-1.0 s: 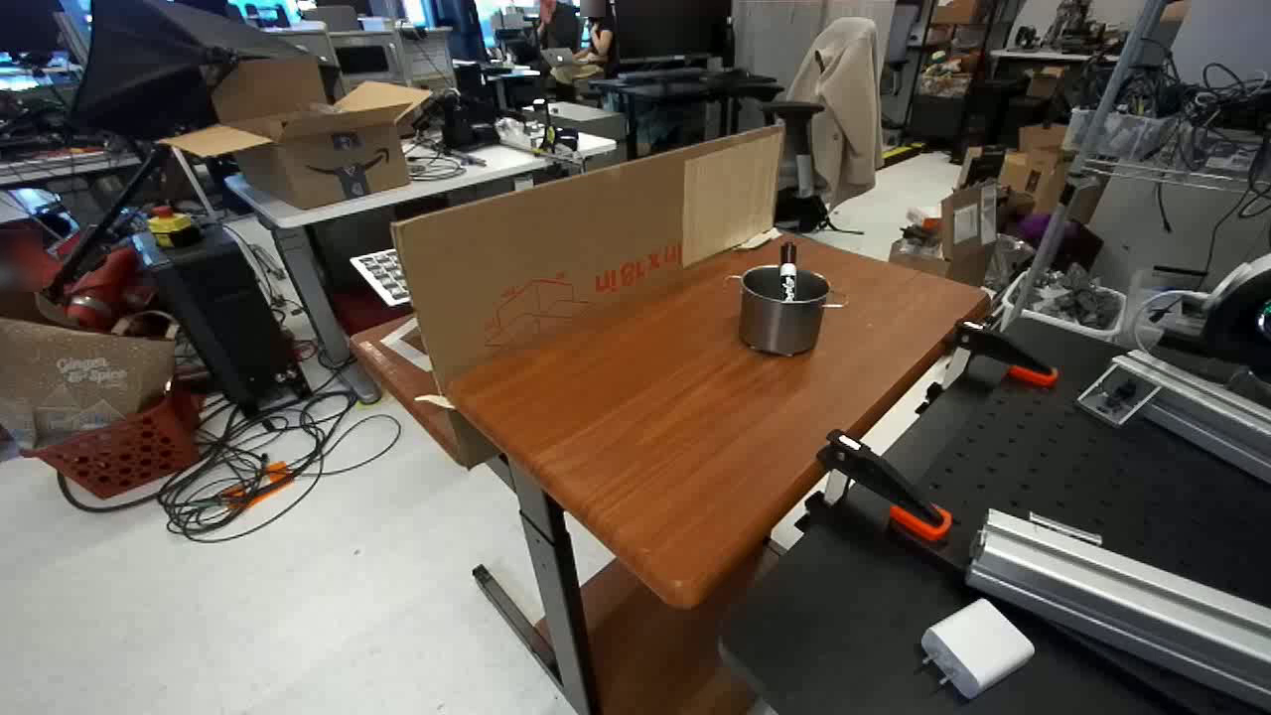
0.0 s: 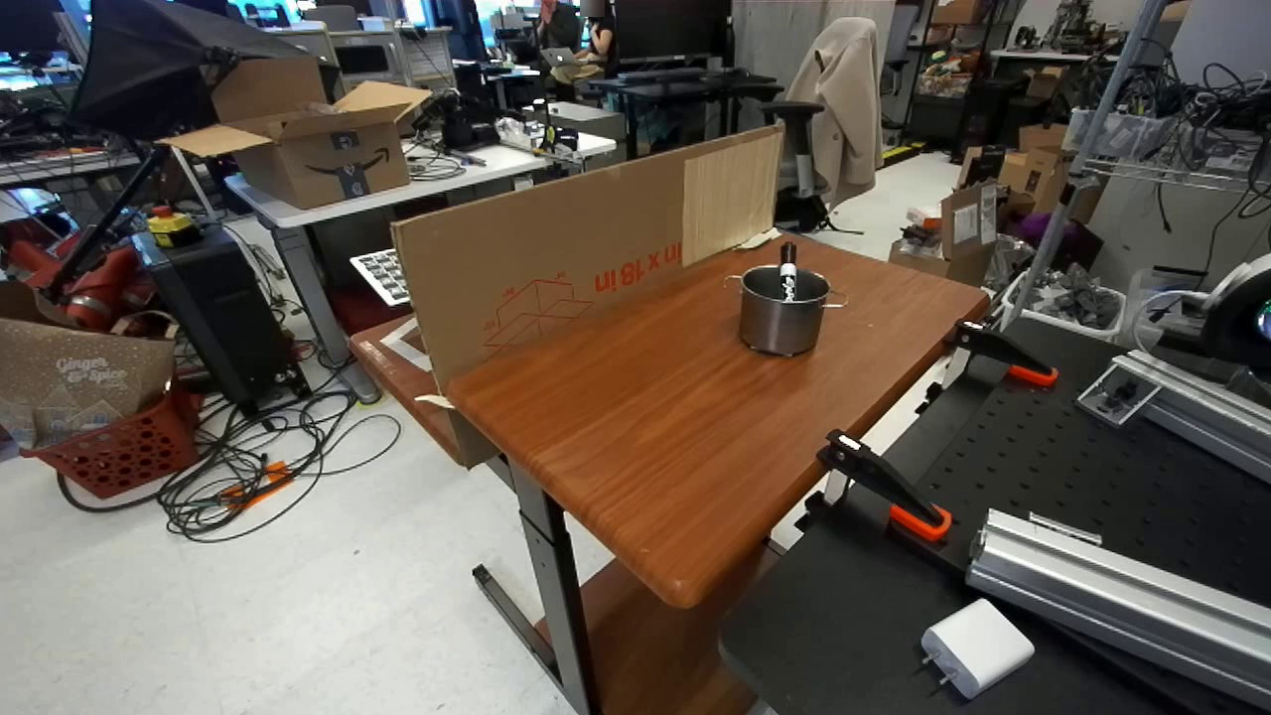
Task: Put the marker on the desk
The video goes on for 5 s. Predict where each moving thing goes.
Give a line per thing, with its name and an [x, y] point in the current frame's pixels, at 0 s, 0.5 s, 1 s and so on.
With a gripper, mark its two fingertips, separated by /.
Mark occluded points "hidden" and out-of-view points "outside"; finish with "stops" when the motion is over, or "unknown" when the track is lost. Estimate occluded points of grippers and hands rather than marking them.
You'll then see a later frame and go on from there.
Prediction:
gripper: outside outside [898, 46]/[808, 18] [850, 121]/[770, 98] [831, 177]/[755, 158] [828, 228]/[752, 215] [827, 250]/[768, 245] [803, 254]/[787, 253] [792, 252]/[791, 252] [804, 243]/[772, 241] [821, 241]/[748, 237]

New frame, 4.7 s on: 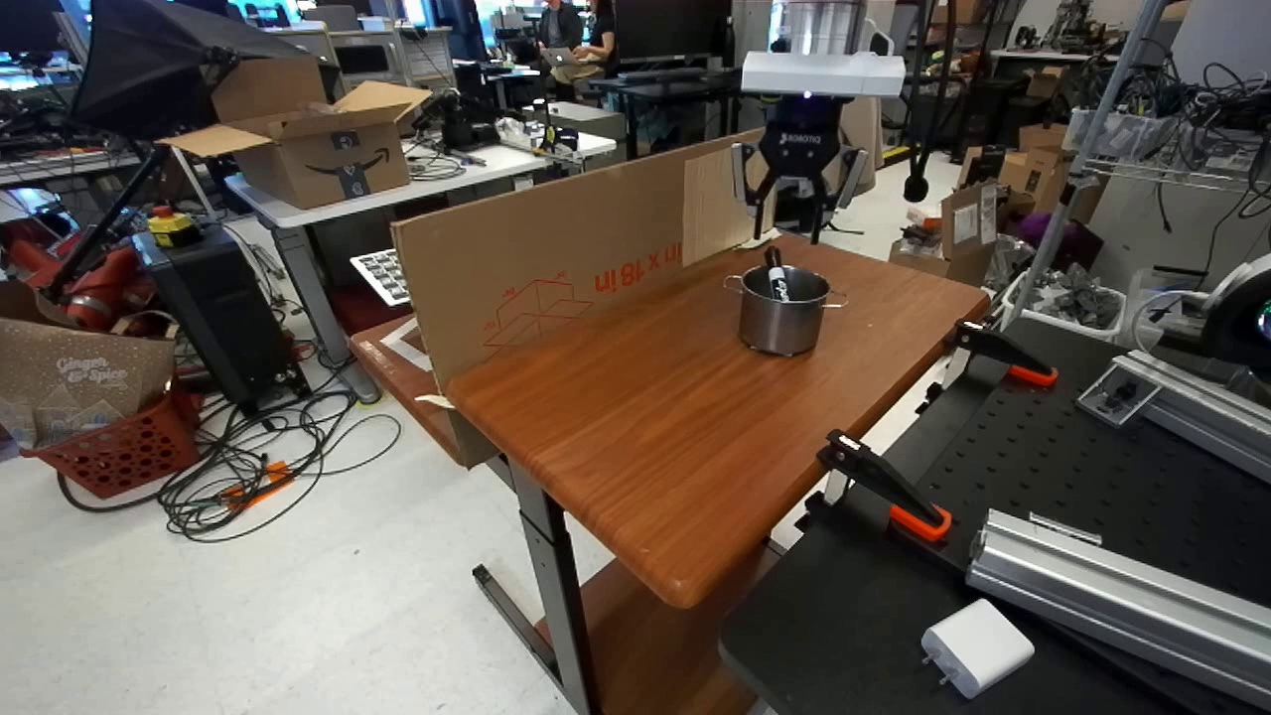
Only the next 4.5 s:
black and white marker: [782, 292] [785, 293] [788, 294] [794, 260] [800, 203] [838, 194] [829, 246] [818, 269] stops
gripper: [812, 242]/[761, 239] [821, 244]/[748, 242] [804, 259]/[774, 260] [795, 250]/[780, 250] [808, 165]/[792, 164] [847, 162]/[832, 161] [835, 223]/[821, 222] [820, 254]/[807, 254] [815, 262]/[797, 262] [828, 255]/[777, 255]

